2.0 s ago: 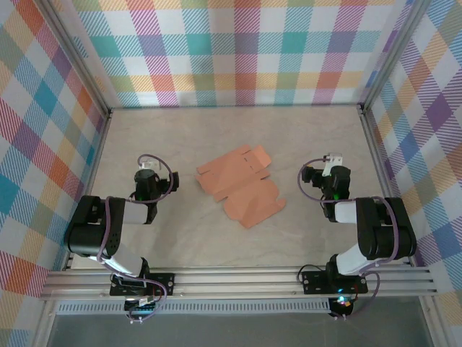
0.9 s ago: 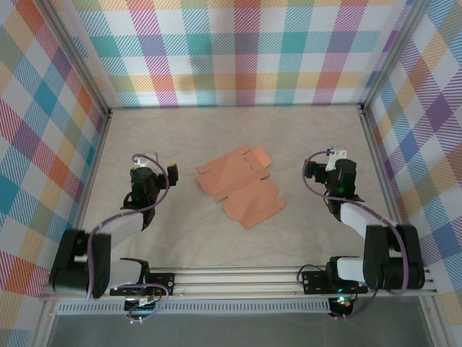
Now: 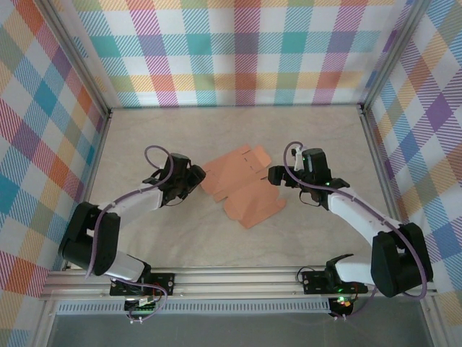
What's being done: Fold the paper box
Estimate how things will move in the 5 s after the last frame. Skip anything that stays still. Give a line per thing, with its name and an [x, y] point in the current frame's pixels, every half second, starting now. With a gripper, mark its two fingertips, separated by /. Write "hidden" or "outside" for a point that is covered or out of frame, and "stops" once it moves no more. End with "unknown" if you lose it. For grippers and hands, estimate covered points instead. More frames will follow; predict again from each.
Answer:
orange paper box blank: [242, 185] [242, 185] [240, 185] [240, 185] [240, 186] [242, 184] [253, 175] [252, 173] [252, 173] stops
robot's left gripper: [190, 186]/[201, 175] [202, 183]/[202, 183] [207, 164]/[207, 164] [212, 156]/[223, 155] [203, 164]/[226, 161] [210, 178]/[233, 171] [220, 174]/[243, 168] [240, 170]/[252, 165] [242, 177]/[247, 175] [242, 177]/[246, 175] [238, 174]/[242, 173]
robot's right gripper: [271, 172]/[293, 173] [272, 172]/[294, 173] [274, 170]/[296, 172] [280, 171]/[301, 176] [278, 174]/[288, 180] [284, 180]/[284, 180] [291, 184]/[291, 185] [297, 166]/[310, 182] [289, 162]/[305, 173] [282, 163]/[292, 170] [279, 156]/[287, 161]

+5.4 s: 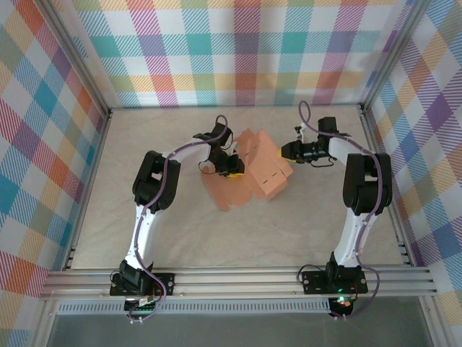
orange paper box blank: [248, 170] [249, 173] [248, 178] [245, 183] [245, 182] [246, 182] [246, 183] [254, 176] stops
robot's left gripper: [237, 175]/[242, 174] [236, 175]/[243, 173] [231, 179]/[242, 177] [234, 185]/[241, 184] [234, 185]/[242, 183] [235, 184]/[242, 183] [229, 185]/[246, 181] [203, 187]/[222, 180] stops
robot's right gripper: [278, 155]/[282, 157] [281, 160]/[281, 160] [285, 179]/[285, 180] [277, 176]/[283, 179] [276, 173]/[287, 178] [277, 179]/[281, 181] [278, 178]/[278, 178] [284, 172]/[284, 172] stops

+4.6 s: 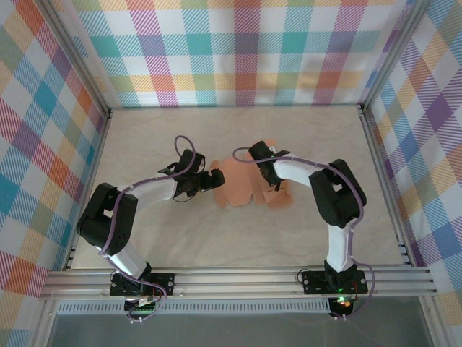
orange paper box blank: [254, 177] [254, 176] [251, 179] [251, 179] [251, 179] [250, 175] [241, 177] [233, 179] stops
robot's left gripper: [201, 187]/[220, 180] [202, 187]/[221, 180] [204, 187]/[223, 180] [204, 188]/[223, 181] [204, 188]/[223, 181] [205, 188]/[224, 181] [220, 154]/[238, 153] [238, 137]/[251, 140] [240, 133]/[249, 137] [243, 139]/[248, 143] [242, 150]/[247, 155]
robot's right gripper: [284, 172]/[284, 172] [284, 173]/[285, 173] [274, 174]/[282, 172] [278, 173]/[288, 172] [279, 176]/[288, 175] [283, 176]/[283, 176] [277, 169]/[277, 169] [266, 161]/[266, 161] stops

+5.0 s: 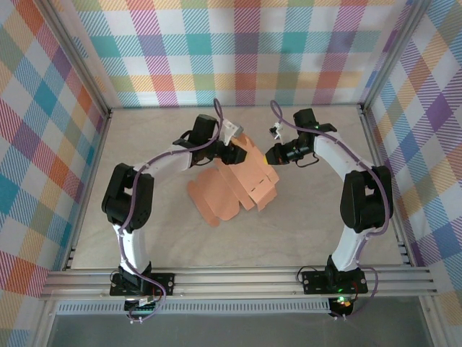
robot's left gripper: [242, 150]/[247, 154] [229, 135]/[241, 141] [241, 131]/[248, 134] [244, 139]/[248, 141] [242, 142]/[245, 143] [243, 145]/[243, 145] [245, 149]/[245, 149] [250, 153]/[250, 153] [250, 153]/[250, 153] [251, 154]/[251, 154] [250, 148]/[261, 156]

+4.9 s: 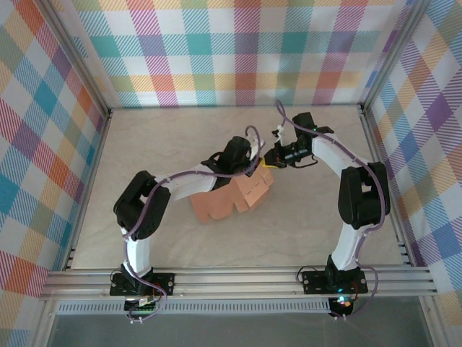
orange paper box blank: [231, 185] [235, 181] [238, 175] [239, 178] [241, 180] [243, 183] [250, 187] [248, 182] [255, 187] [255, 189] [255, 185]
robot's left gripper: [252, 152]/[258, 157] [221, 145]/[236, 150] [210, 158]/[218, 161] [215, 157]/[220, 159] [219, 159]/[219, 159] [228, 168]/[228, 168] [241, 175]/[241, 175] [237, 168]/[237, 168] [247, 178]/[248, 178] [232, 156]/[246, 162] [237, 179]/[245, 179]
robot's right gripper: [262, 165]/[262, 165] [267, 164]/[267, 164] [270, 159]/[270, 159] [269, 162]/[269, 162] [270, 161]/[270, 161] [272, 159]/[272, 159] [273, 157]/[273, 157] [273, 156]/[273, 156] [274, 156]/[274, 156] [277, 159]/[277, 159] [280, 160]/[281, 160]

